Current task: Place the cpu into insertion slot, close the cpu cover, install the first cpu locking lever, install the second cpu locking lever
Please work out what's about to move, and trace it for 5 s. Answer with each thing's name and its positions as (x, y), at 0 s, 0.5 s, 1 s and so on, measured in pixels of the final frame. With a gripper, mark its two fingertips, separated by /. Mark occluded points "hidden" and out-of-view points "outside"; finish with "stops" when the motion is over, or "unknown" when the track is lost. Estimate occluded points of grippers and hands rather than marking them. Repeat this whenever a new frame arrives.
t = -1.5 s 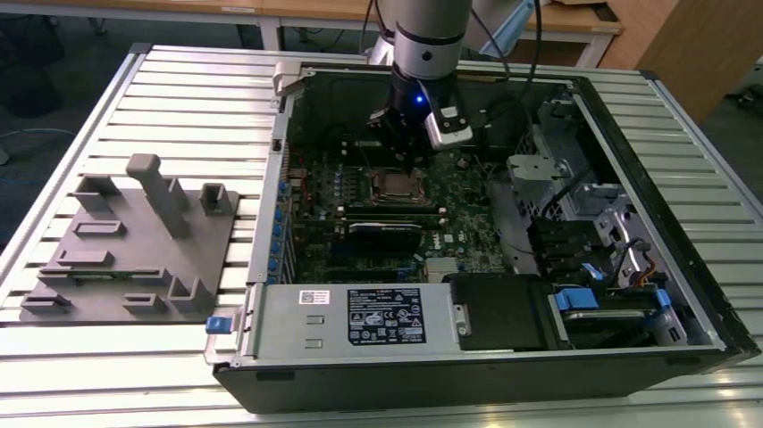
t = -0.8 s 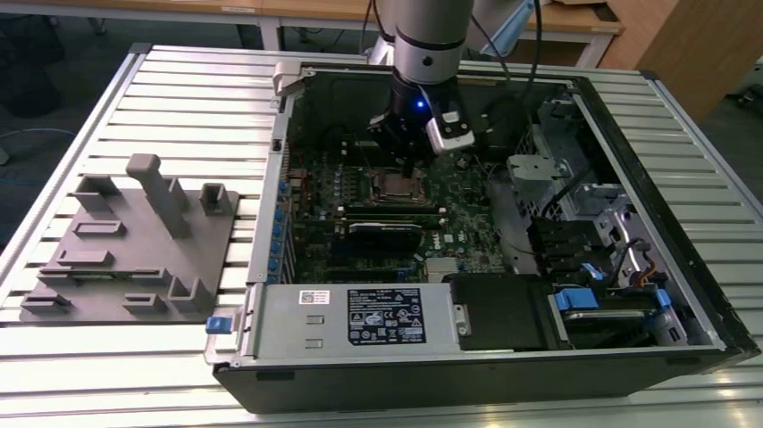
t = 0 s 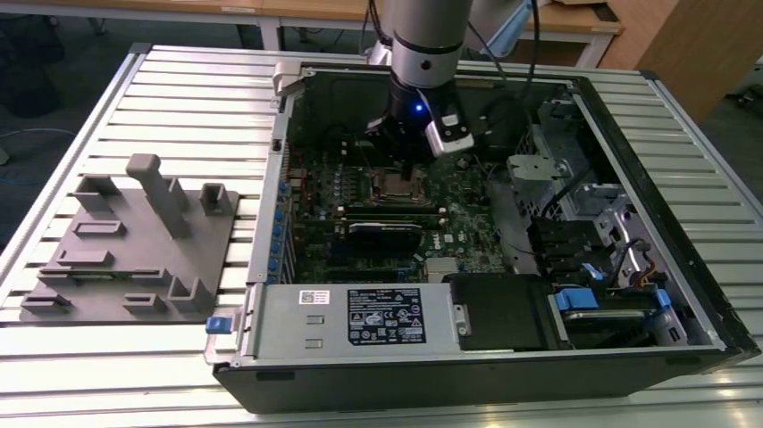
metal cpu locking lever: (408, 187) (406, 188) (403, 188) (401, 189) (399, 191) (395, 193) stops
gripper: (406, 184)/(406, 184) (404, 185)/(404, 185) (400, 186)/(400, 186) (396, 187)/(396, 187) (391, 187)/(391, 187) (385, 187)/(385, 187) (381, 188)/(380, 188) stops

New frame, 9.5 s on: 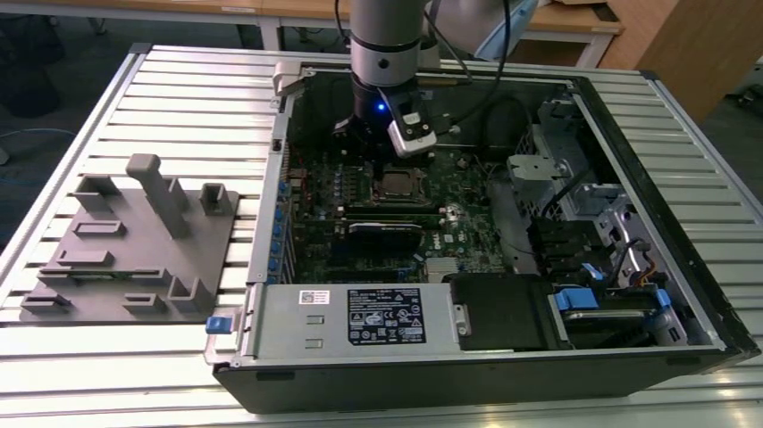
gripper: (379, 184)/(379, 184) (380, 184)/(379, 184) (381, 184)/(381, 184) (383, 184)/(382, 184) (385, 184)/(385, 184) (388, 184)/(388, 184) (392, 184)/(392, 184) (396, 184)/(396, 184) stops

